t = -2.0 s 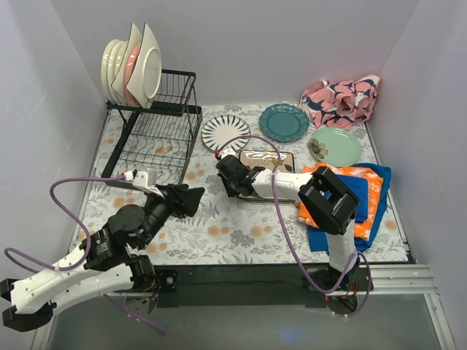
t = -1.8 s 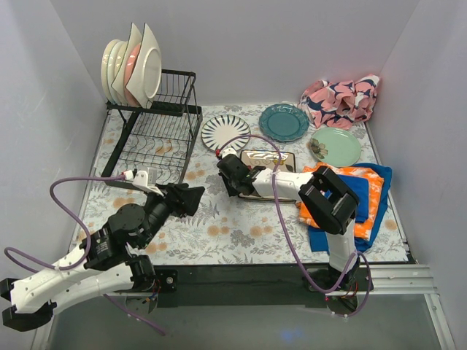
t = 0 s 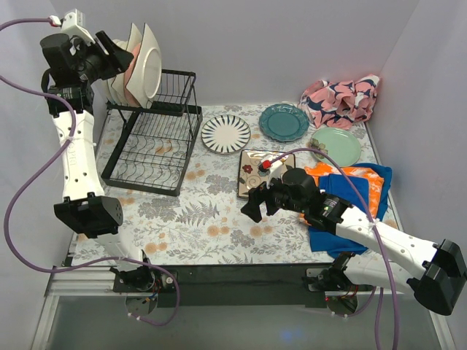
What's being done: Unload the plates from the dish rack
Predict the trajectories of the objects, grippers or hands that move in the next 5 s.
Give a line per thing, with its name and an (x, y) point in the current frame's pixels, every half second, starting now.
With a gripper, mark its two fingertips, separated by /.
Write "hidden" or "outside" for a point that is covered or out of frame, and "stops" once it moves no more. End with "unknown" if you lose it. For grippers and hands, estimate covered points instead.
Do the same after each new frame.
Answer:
square white plate: (144, 67) (144, 67) (144, 67) (145, 67) (150, 66) (150, 65) (152, 63) (158, 62) (170, 59) (187, 66) (199, 69)
round pink and cream plate: (138, 74) (138, 74) (138, 74) (139, 74) (143, 74) (143, 74) (144, 74) (147, 74) stops
robot's left gripper: (119, 59)/(131, 55) (127, 63)/(138, 60) (139, 75)/(148, 74) (142, 73)/(150, 73) (148, 72)/(150, 72) (148, 71)/(150, 71) (149, 64)/(151, 65) (155, 62)/(157, 63) (164, 57)/(166, 58) (184, 63)/(186, 64) (194, 65)/(196, 67)

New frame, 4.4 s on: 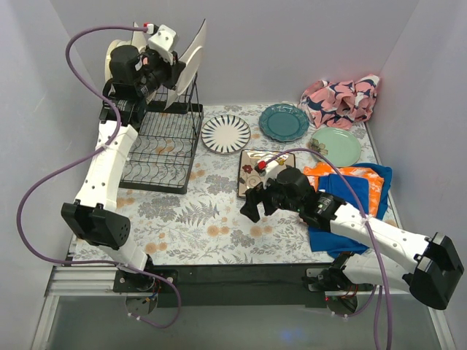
square white plate: (185, 66) (196, 67) (213, 79) (231, 99) (238, 111) (243, 120) (245, 126) (247, 136) (245, 141) (243, 146) (242, 150)
robot's left gripper: (183, 62)/(185, 63) (192, 66)/(194, 68) (211, 70)/(213, 72) (236, 107)/(237, 109) (246, 127)/(248, 129) (251, 131)/(252, 133) (253, 135)/(254, 137) (258, 148)/(259, 150) (259, 152)/(260, 153) (257, 161)/(258, 163) (260, 164)/(265, 173)
robot's right gripper: (240, 210)/(257, 196) (242, 205)/(259, 193) (254, 174)/(273, 172) (275, 128)/(290, 136) (272, 119)/(283, 131) (265, 125)/(273, 138) (276, 126)/(283, 137) (265, 127)/(273, 138) (262, 139)/(266, 144) (263, 154)/(263, 154) (263, 154)/(263, 154)

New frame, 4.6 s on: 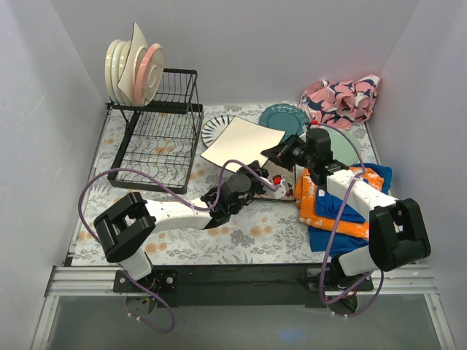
square white plate: (243, 145) (242, 151) (257, 162) (264, 170) (267, 167) (268, 169) (268, 171) (269, 171) (269, 171) (266, 171) (262, 173)
robot's left gripper: (257, 161)/(259, 164) (262, 168)/(267, 177) (281, 182)/(291, 196) (238, 176)/(253, 185) (218, 179)/(234, 185) stops
robot's right gripper: (263, 153)/(263, 153) (264, 156)/(264, 156) (278, 165)/(278, 165) (284, 170)/(284, 170) (288, 165)/(288, 165) (288, 170)/(288, 170) (288, 169)/(290, 171) (294, 165)/(299, 168) (293, 168)/(297, 170) (289, 169)/(293, 171) (283, 172)/(287, 174)

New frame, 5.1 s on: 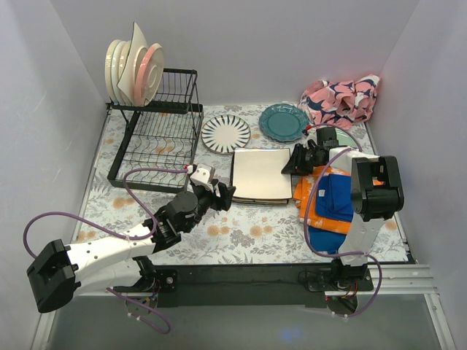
robot's left gripper: (218, 180)/(235, 186) (218, 180)/(235, 186) (218, 180)/(234, 186) (218, 177)/(236, 183) (199, 97)/(220, 100) (147, 63)/(164, 63) (144, 73)/(159, 72) (143, 64)/(158, 65) (139, 65)/(155, 66) (145, 73)/(159, 74) (133, 63)/(149, 63)
robot's right gripper: (283, 172)/(287, 174) (287, 176)/(292, 178) (286, 179)/(288, 179) (287, 180)/(293, 182) (278, 162)/(298, 162) (261, 178)/(277, 171) (259, 177)/(274, 169) (255, 179)/(271, 171) (254, 180)/(270, 172) (253, 181)/(269, 173) (252, 182)/(267, 175)

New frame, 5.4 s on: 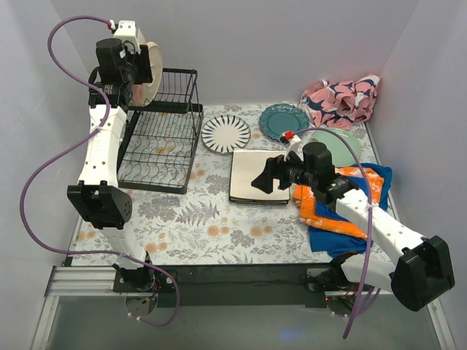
round pink and cream plate: (149, 74) (149, 74) (149, 74) (150, 74) (154, 74) (160, 74) hidden (205, 96) (229, 135) (242, 161) (243, 169)
robot's left gripper: (134, 68)/(148, 68) (142, 75)/(153, 75) (145, 74)/(150, 75) (148, 68)/(152, 70) (154, 64)/(158, 66) (167, 61)/(171, 64) (185, 64)/(189, 67) (219, 88)/(222, 92) (246, 142)/(247, 145) (259, 169)/(260, 171) (262, 178)/(263, 181)
robot's right gripper: (251, 183)/(267, 175) (251, 183)/(267, 175) (251, 184)/(266, 176) (250, 184)/(266, 176) (250, 185)/(266, 177) (250, 184)/(266, 177) (250, 184)/(266, 177) (275, 156)/(292, 158) (287, 131)/(300, 136) (275, 141)/(284, 145) (264, 162)/(268, 164)

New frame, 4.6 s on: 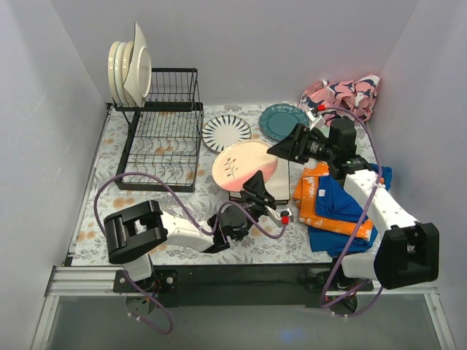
round pink and cream plate: (244, 166) (243, 171) (240, 174) (237, 170) (216, 209) (202, 230) (197, 230) (195, 225) (195, 225) (198, 228) (199, 230)
robot's left gripper: (262, 171)/(262, 174) (261, 179)/(262, 182) (261, 184)/(267, 195) (257, 196)/(272, 215) (224, 180)/(239, 197) (212, 181)/(227, 199) (210, 181)/(225, 199) (208, 180)/(223, 198) (206, 180)/(221, 197) stops
robot's right gripper: (268, 150)/(277, 154) (265, 163)/(266, 164) (262, 162)/(263, 163) (258, 160)/(258, 161) (231, 199)/(232, 199) (217, 216)/(218, 216) (214, 212)/(214, 212) (213, 209)/(213, 209) (215, 211)/(217, 211) (218, 216)/(222, 217) (223, 218)/(228, 218)

